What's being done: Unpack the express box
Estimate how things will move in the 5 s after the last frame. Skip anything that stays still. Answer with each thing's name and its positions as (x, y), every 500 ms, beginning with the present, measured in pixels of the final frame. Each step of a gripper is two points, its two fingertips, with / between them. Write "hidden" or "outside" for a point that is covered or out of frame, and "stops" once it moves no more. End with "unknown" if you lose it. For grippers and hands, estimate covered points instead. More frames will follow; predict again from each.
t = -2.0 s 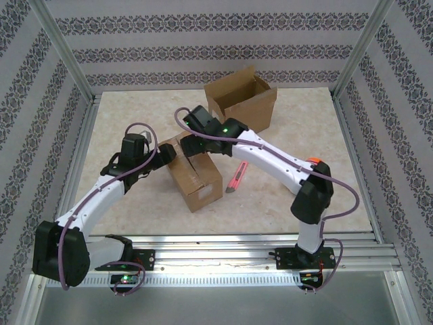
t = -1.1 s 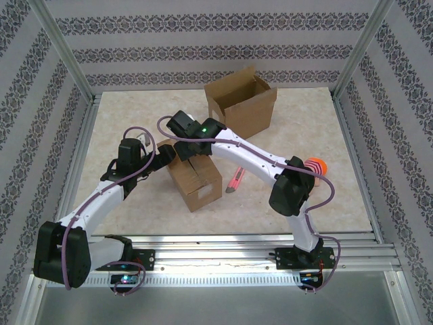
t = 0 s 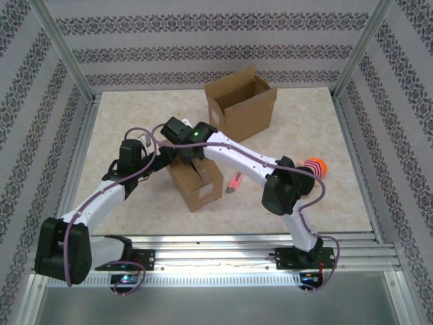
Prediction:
taped cardboard box: (192, 173) (195, 170) (196, 169) stops
robot's left gripper: (160, 160)/(174, 152) (164, 158)/(178, 150) (165, 157)/(179, 149) (164, 158)/(178, 150) (164, 159)/(178, 151) (164, 159)/(178, 152) (165, 159)/(179, 151) (166, 159)/(180, 151) (165, 157)/(180, 150) (166, 156)/(182, 148) (159, 137)/(177, 133)
robot's right gripper: (189, 152)/(206, 140) (190, 145)/(201, 136) (189, 142)/(199, 133) (189, 144)/(200, 135) (193, 148)/(204, 139) (197, 149)/(207, 141) (201, 140)/(203, 138) (206, 135)/(207, 135) (210, 133)/(211, 133) (211, 133)/(212, 133) (213, 139)/(213, 139)

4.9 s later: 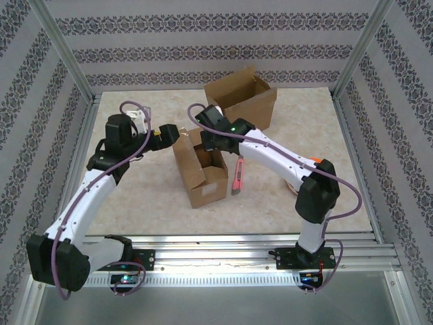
taped cardboard box: (200, 169) (192, 173) (188, 174) (190, 175) (192, 177) (196, 180) stops
brown teddy bear: (202, 165) (194, 168) (190, 169) (191, 170) (192, 172) (194, 174) stops
robot's left gripper: (161, 134)/(178, 130) (159, 151)/(181, 149) (162, 155)/(188, 160) (153, 155)/(174, 160) (144, 155)/(155, 157) (153, 138)/(172, 143) (191, 138)/(204, 148) (193, 145)/(205, 156) (182, 147)/(197, 162) (173, 146)/(188, 161) (177, 151)/(186, 161)
robot's right gripper: (213, 138)/(213, 138) (208, 146)/(208, 146) (207, 149)/(207, 149) (207, 149)/(207, 149) (208, 149)/(208, 150) (210, 153)/(210, 154) (212, 153)/(212, 153) (212, 153)/(212, 154) (211, 153)/(211, 153) stops

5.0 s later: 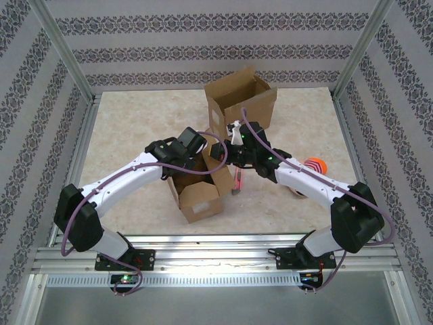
taped cardboard box: (196, 181) (196, 181) (196, 182) (195, 180) (194, 173) (192, 170) stops
brown teddy bear: (194, 177) (194, 178) (194, 178) (193, 176) (190, 171) (189, 169) stops
robot's left gripper: (177, 151)/(186, 161) (169, 145)/(183, 161) (172, 148)/(179, 159) (175, 152)/(175, 153) (172, 144)/(172, 144) stops
robot's right gripper: (209, 152)/(209, 152) (209, 152)/(209, 152) (209, 153)/(209, 153) (210, 153)/(211, 154) (221, 150)/(229, 150) (215, 173)/(220, 168) (193, 181)/(193, 181) (188, 174)/(188, 174) (191, 170)/(191, 170) (186, 176)/(198, 163) (184, 175)/(196, 164)

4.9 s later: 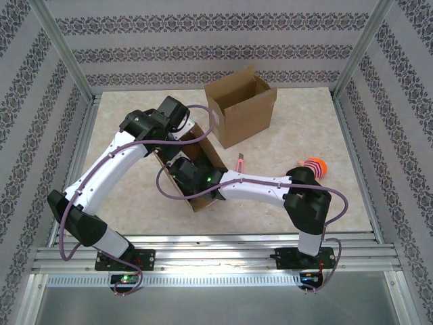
taped cardboard box: (191, 168) (191, 168) (195, 167) (198, 165) (194, 162) (189, 158) (187, 156) (182, 148) (181, 139) (183, 126) (185, 110)
brown teddy bear: (190, 167) (190, 166) (193, 165) (191, 162) (189, 158) (189, 154) (199, 140) (223, 125) (260, 124) (277, 135) (280, 147)
robot's left gripper: (170, 145)/(170, 145) (169, 144)/(169, 144) (169, 144)/(169, 145) (170, 142)/(170, 142) (163, 140)/(163, 140) (158, 141)/(158, 141) (154, 143)/(154, 143) (148, 143)/(149, 143) (148, 143)/(148, 143) (148, 132)/(149, 131) (156, 115)/(156, 115)
robot's right gripper: (184, 176)/(197, 163) (190, 170)/(190, 170) (191, 168)/(191, 168) (193, 166)/(193, 166) (192, 165)/(192, 165) (197, 160)/(197, 160) (202, 150)/(202, 150) (236, 124)/(236, 124) (274, 129)/(274, 129) (290, 136)/(290, 136) (288, 144)/(289, 144)

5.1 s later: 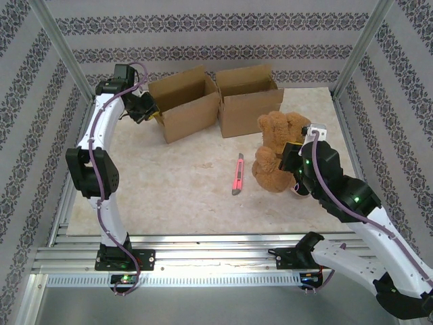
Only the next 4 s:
robot's left gripper: (155, 114)/(156, 114) (149, 117)/(165, 101) (146, 110)/(164, 96) (139, 134)/(159, 125) (136, 140)/(157, 133) (138, 142)/(158, 138) (123, 148)/(145, 143) (111, 170)/(134, 163) (120, 161)/(143, 157)
robot's right gripper: (288, 144)/(289, 144) (289, 148)/(289, 148) (285, 144)/(285, 144) (285, 148)/(286, 148) (281, 147)/(282, 148) (277, 135)/(290, 147) (281, 138)/(301, 149) (290, 163)/(314, 168) (288, 156)/(312, 159)

